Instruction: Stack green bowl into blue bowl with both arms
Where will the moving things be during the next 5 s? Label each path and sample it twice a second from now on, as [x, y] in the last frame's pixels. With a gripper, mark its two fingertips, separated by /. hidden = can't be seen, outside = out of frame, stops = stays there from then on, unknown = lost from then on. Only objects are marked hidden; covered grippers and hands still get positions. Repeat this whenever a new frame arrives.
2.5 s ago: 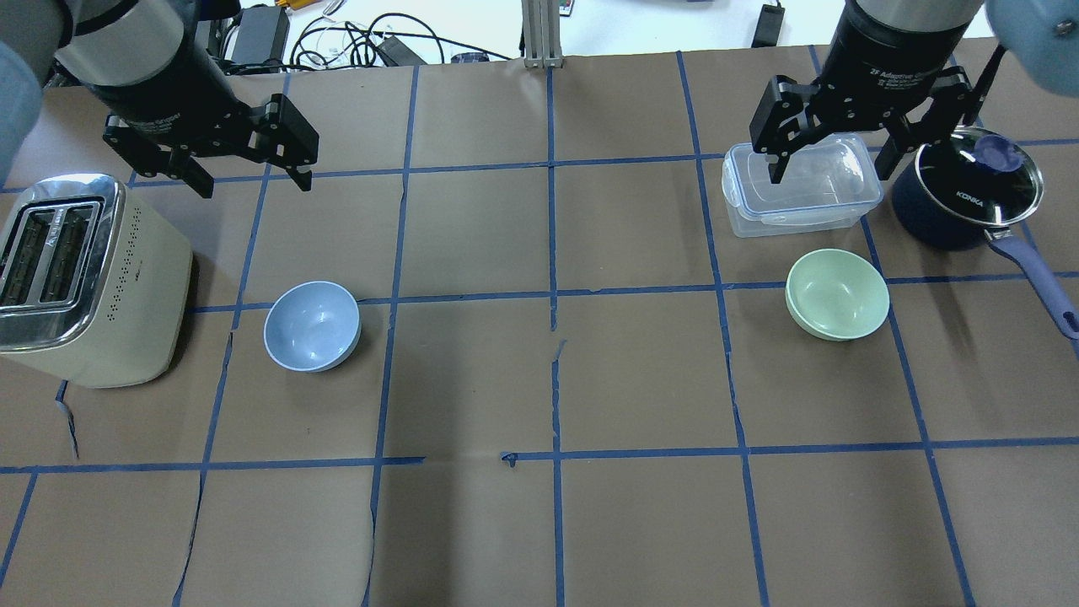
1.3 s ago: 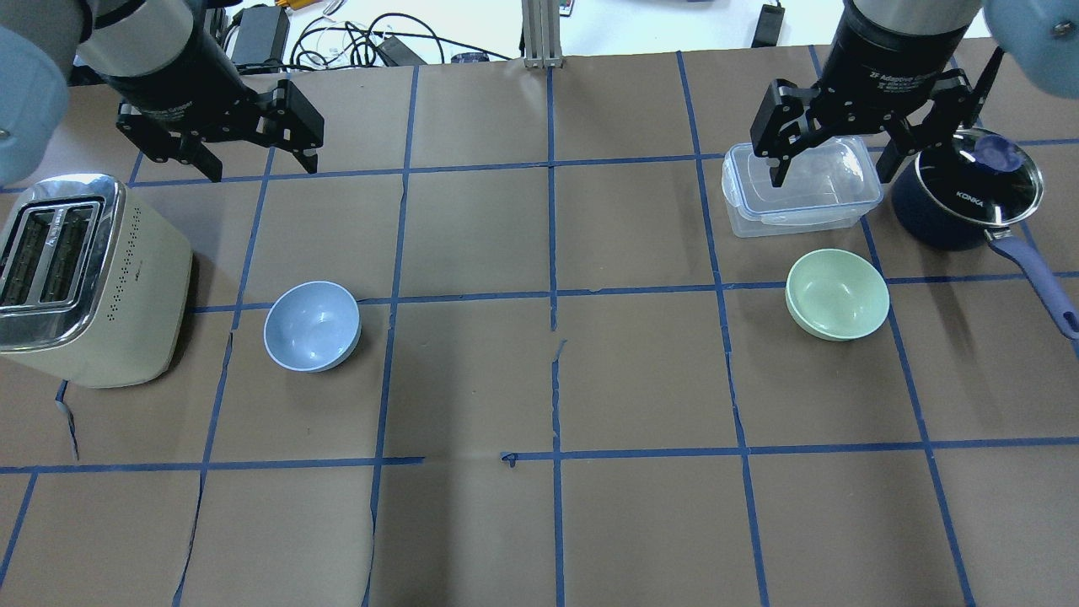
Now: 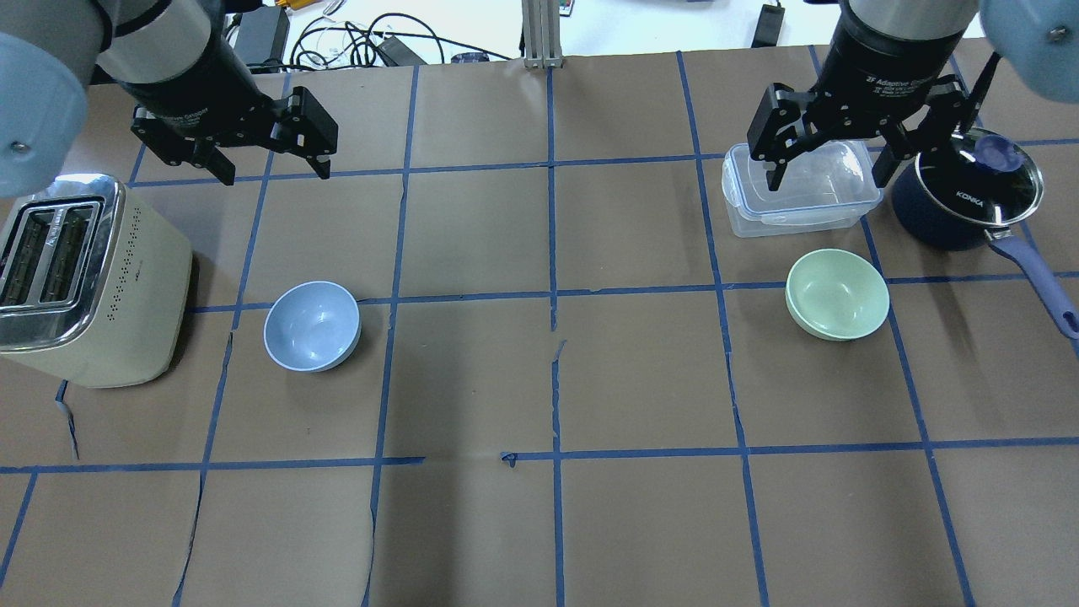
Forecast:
blue bowl: [312, 325] [312, 325] [312, 325] [312, 325] [312, 325] [321, 325] [391, 318] [489, 310] [516, 318] [542, 326] [551, 329]
green bowl: [836, 293] [836, 293] [836, 293] [836, 293] [836, 293] [836, 293] [836, 293] [838, 289] [846, 269] [854, 249] [809, 235]
robot's left gripper: [232, 180]/[320, 174] [224, 188]/[311, 184] [192, 261]/[266, 258] [230, 308]/[292, 310] [258, 333]/[302, 334] [286, 329]/[298, 329] [347, 321]/[350, 321] [458, 314]/[461, 314] [499, 329]/[502, 329] [513, 334]/[517, 334] [480, 298]/[521, 289]
robot's right gripper: [775, 183]/[872, 179] [774, 183]/[872, 180] [774, 189]/[870, 186] [788, 196]/[879, 196] [777, 204]/[852, 207] [758, 251]/[823, 255] [770, 287]/[833, 295] [783, 291]/[816, 294] [803, 276]/[808, 276] [807, 251]/[811, 251] [766, 226]/[770, 227]

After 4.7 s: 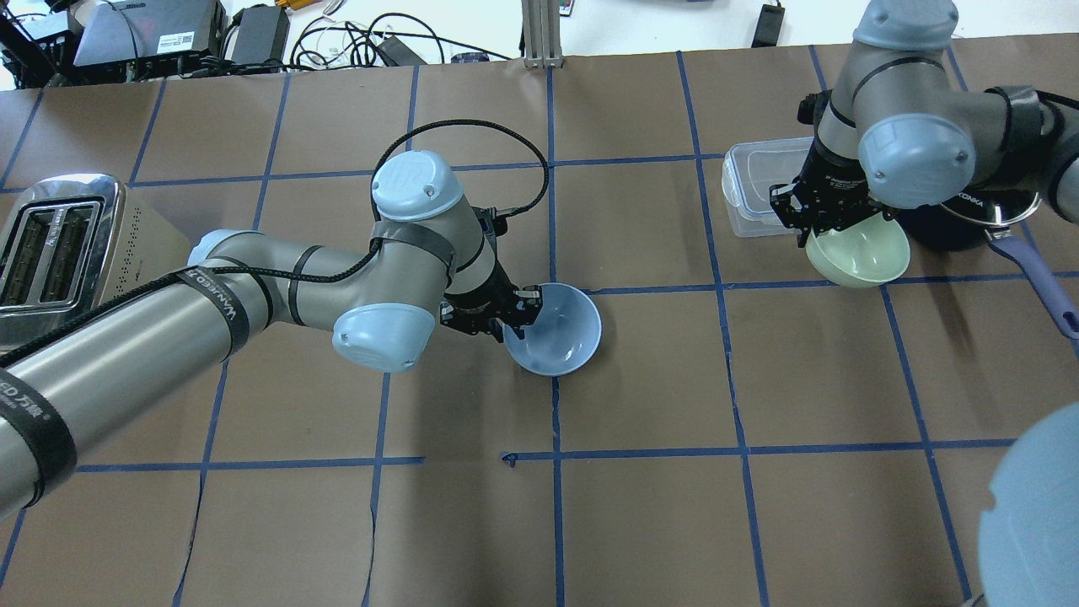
green bowl: [856, 243] [785, 231] [689, 250] [607, 288] [563, 299] [555, 311] [554, 325] stops
robot's left gripper: [511, 333]/[520, 332] [443, 267]/[502, 257] [292, 200]/[373, 202] [235, 176]/[325, 174] [254, 201]/[340, 198] stops
robot's right gripper: [802, 241]/[806, 241] [736, 224]/[741, 225] [636, 246]/[641, 247] [556, 286]/[560, 286] [514, 293]/[518, 294] [514, 305]/[518, 306] [512, 311]/[524, 313] [495, 263]/[553, 269] [583, 176]/[654, 184] [685, 164]/[767, 171] [760, 183]/[850, 182]

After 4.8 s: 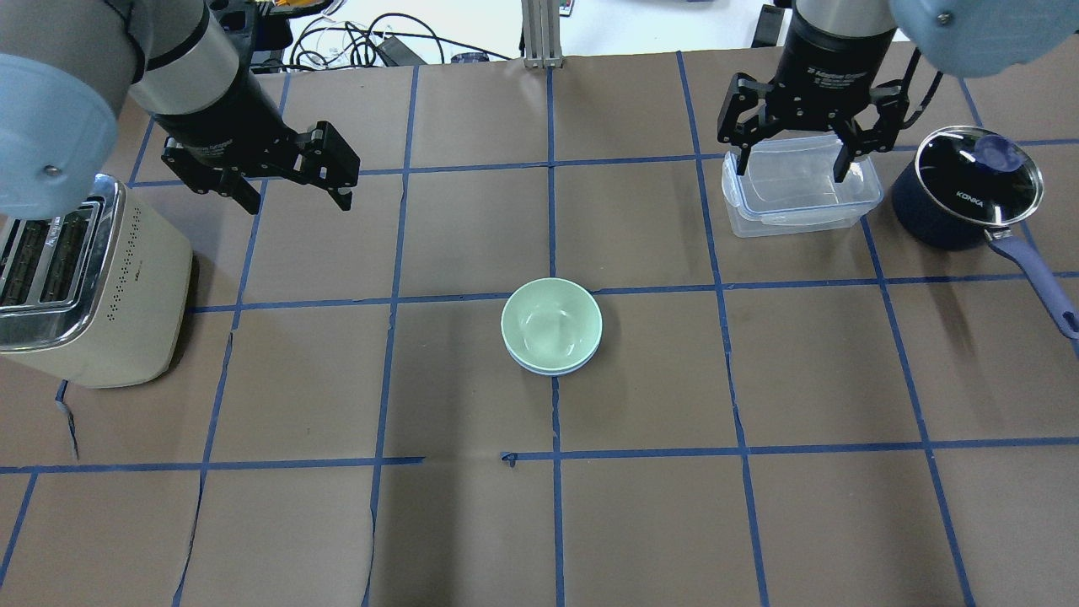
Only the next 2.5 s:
robot's right gripper: [744, 170]/[833, 175] [765, 198]/[855, 195] [768, 200]/[860, 198] [768, 200]/[863, 199] [769, 201]/[864, 200] [770, 209]/[865, 208]

